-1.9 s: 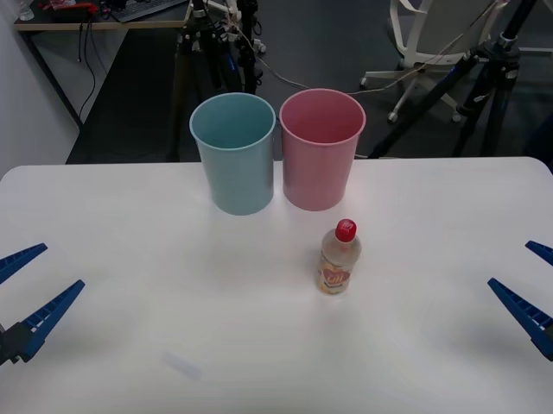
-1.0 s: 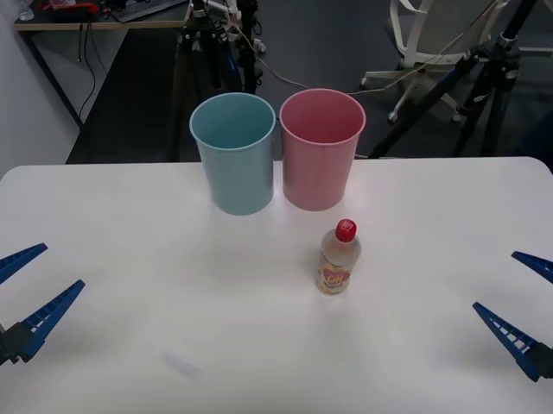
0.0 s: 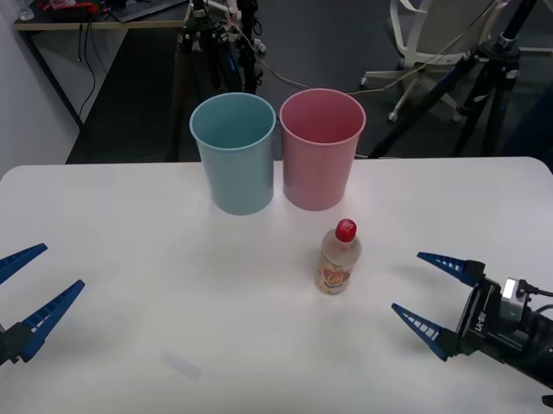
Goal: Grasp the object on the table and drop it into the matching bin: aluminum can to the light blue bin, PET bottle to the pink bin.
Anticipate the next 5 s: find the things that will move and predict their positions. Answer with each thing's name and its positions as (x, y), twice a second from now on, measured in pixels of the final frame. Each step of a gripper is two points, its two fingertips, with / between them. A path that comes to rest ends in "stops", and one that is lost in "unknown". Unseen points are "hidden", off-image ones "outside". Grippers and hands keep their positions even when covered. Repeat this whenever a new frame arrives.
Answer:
PET bottle with red cap: (339, 258) (339, 258) (339, 258) (340, 257) (341, 254) (344, 253) (357, 257) (386, 264) (412, 244) (425, 184) (425, 128)
robot's right gripper: (396, 305)/(419, 259) (359, 294)/(382, 250) (334, 285)/(359, 244) (316, 275)/(342, 236) (311, 264)/(334, 232) (326, 251)/(333, 242) (341, 255)/(347, 246) (368, 264)/(375, 254) (391, 248)/(399, 237) (401, 191)/(410, 181) (403, 116)/(412, 107)

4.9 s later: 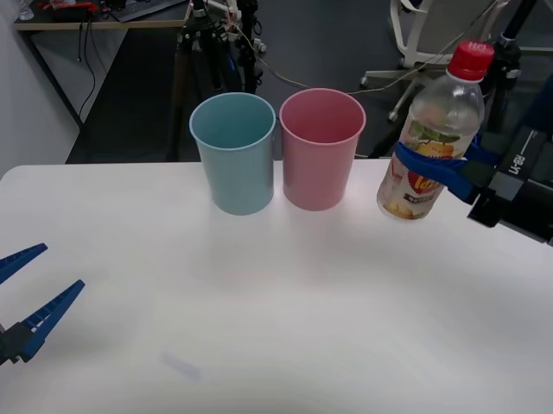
PET bottle with red cap: (435, 140) (397, 94) (359, 49) (345, 30) (340, 30) (333, 39) (331, 39) (317, 144) stops
robot's right gripper: (404, 139)/(413, 129) (373, 73)/(383, 66) (335, 43)/(345, 38) (327, 24)/(338, 21) (325, 27)/(335, 24) (318, 33)/(328, 30) (311, 35)/(335, 28) (301, 35)/(345, 24) (301, 33)/(345, 22) (316, 37)/(359, 22) (341, 75)/(382, 50)

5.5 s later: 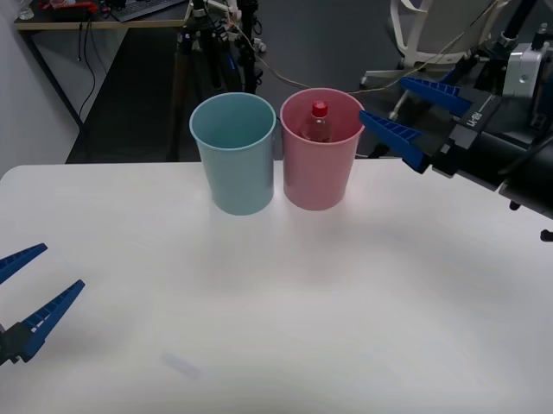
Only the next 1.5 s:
robot's right gripper: (367, 118)/(402, 88) (389, 172)/(421, 138) (417, 234)/(449, 193) (426, 274)/(459, 231)

